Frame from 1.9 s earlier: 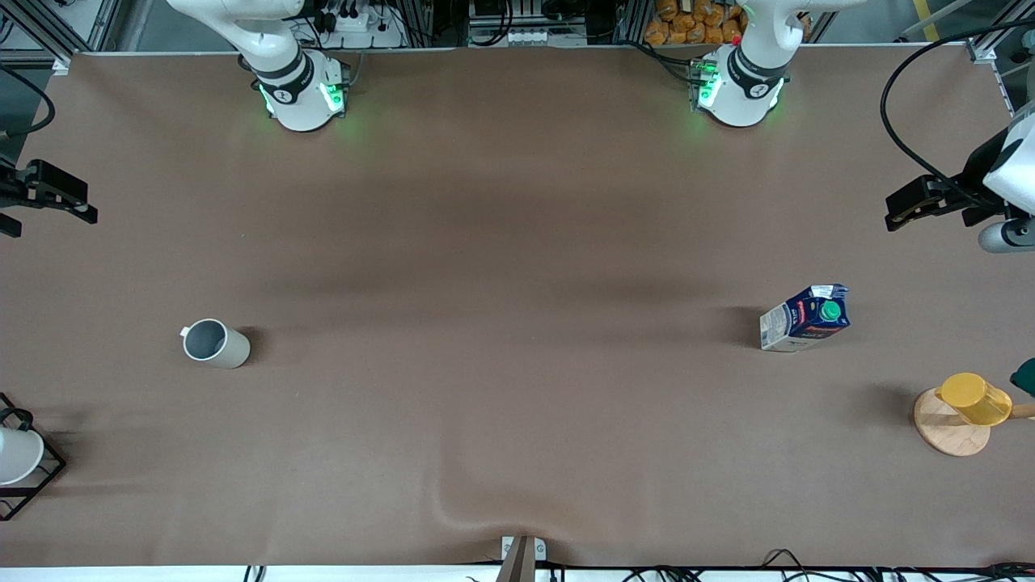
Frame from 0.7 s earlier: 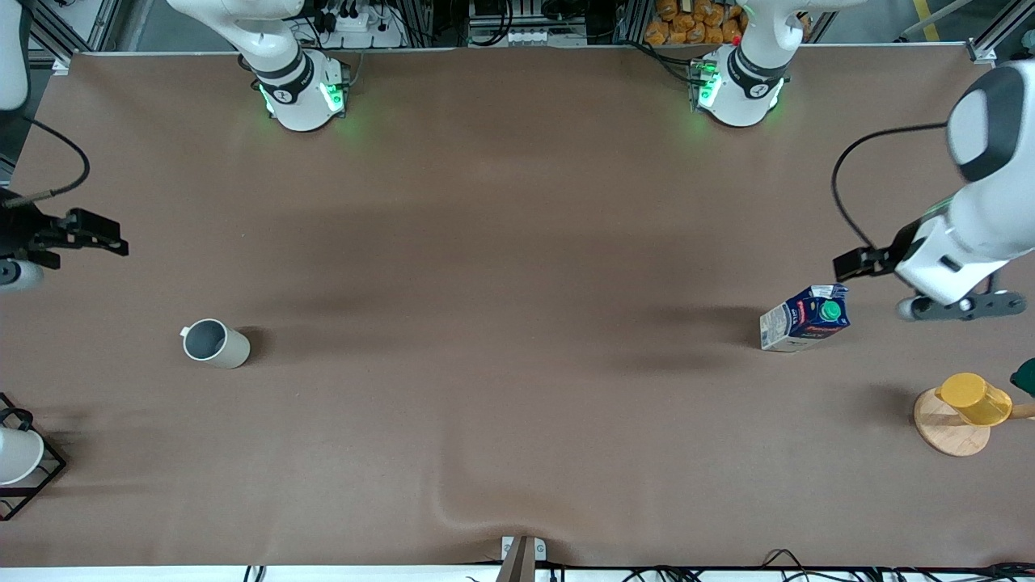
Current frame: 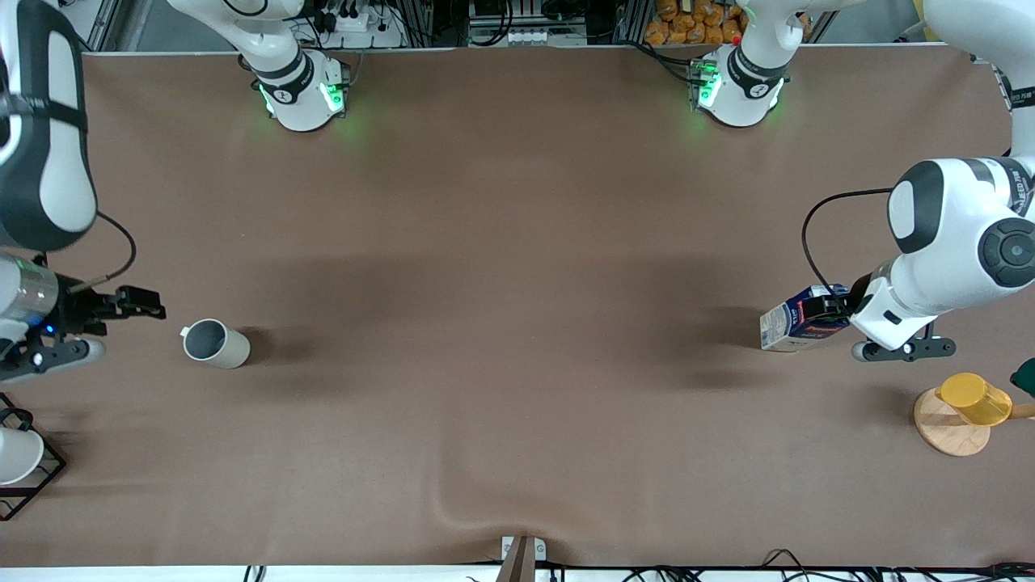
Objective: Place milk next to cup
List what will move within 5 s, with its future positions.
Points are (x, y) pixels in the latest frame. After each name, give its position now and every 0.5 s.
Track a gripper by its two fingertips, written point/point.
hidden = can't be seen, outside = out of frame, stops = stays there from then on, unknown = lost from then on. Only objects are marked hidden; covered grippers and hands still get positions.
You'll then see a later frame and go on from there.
grey cup: (215, 343) (215, 343) (215, 343) (215, 343) (215, 343) (228, 343) (265, 336) (367, 334) (460, 332) (514, 329) (528, 325)
blue and white milk carton: (804, 318) (804, 318) (805, 320) (811, 318) (812, 306) (818, 286) (812, 278) (803, 274) (800, 271) (779, 264) (743, 255)
robot's left gripper: (810, 316)/(860, 312) (805, 312)/(855, 308) (813, 310)/(839, 309) (821, 315)/(842, 313) (825, 293)/(848, 293) (831, 273)/(856, 273) (826, 267)/(851, 268) (816, 261)/(841, 263) (818, 256)/(843, 258) (796, 249)/(820, 251) (762, 242)/(785, 245)
robot's right gripper: (106, 330)/(160, 314) (125, 355)/(170, 337) (167, 366)/(203, 347) (173, 369)/(205, 347) (189, 367)/(205, 354) (202, 355)/(203, 354) (235, 346)/(237, 346) (342, 336)/(344, 336) (445, 328)/(447, 328) (500, 321)/(502, 321) (512, 314)/(513, 315)

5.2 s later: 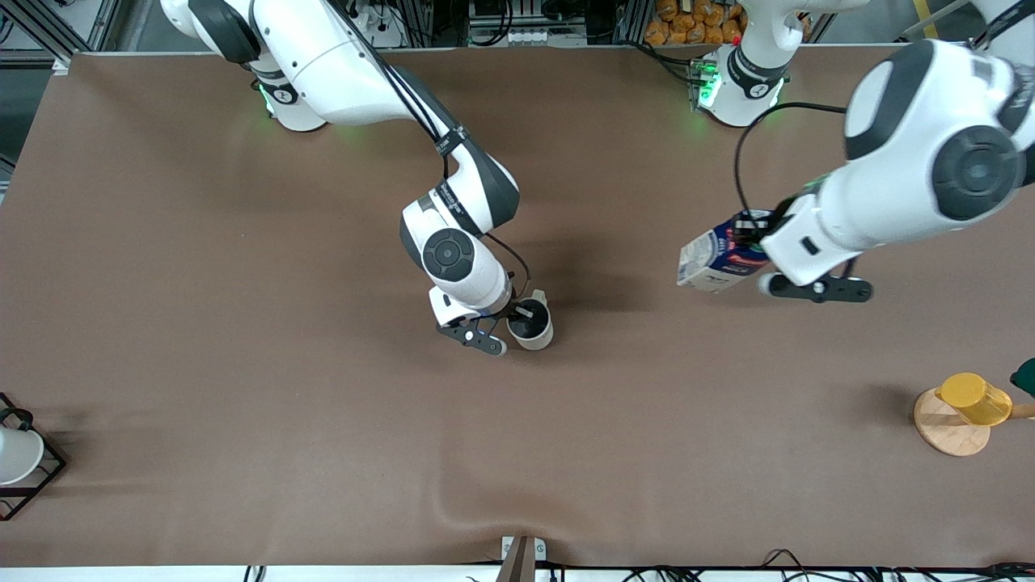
blue and white milk carton: (726, 252) (687, 248) (642, 251) hidden hidden hidden hidden (537, 281) stops
robot's left gripper: (737, 239)/(760, 241) (701, 236)/(724, 237) (643, 231)/(666, 231) (595, 240)/(617, 241) (551, 246)/(572, 249) (546, 257)/(566, 258) (539, 259)/(558, 259) (535, 266)/(554, 265) (521, 267)/(559, 266) (514, 248)/(567, 248) (672, 265)/(733, 254)
robot's right gripper: (511, 315)/(514, 316) (489, 312)/(521, 323) (418, 298)/(464, 316) (315, 297)/(364, 314) (189, 289)/(239, 299) (114, 298)/(168, 297) (71, 271)/(130, 269) (34, 198)/(97, 198) (18, 187)/(86, 190) stops

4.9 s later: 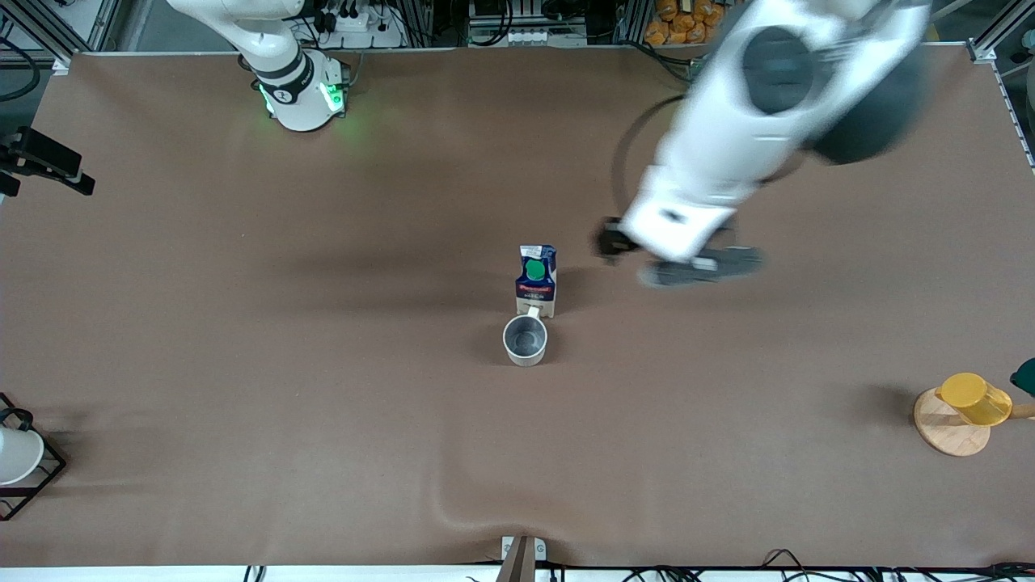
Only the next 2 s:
robot's left gripper: (612, 259)/(671, 250) (753, 256)/(815, 240) (839, 230)/(905, 218) (854, 199)/(921, 190) (861, 199)/(929, 194)

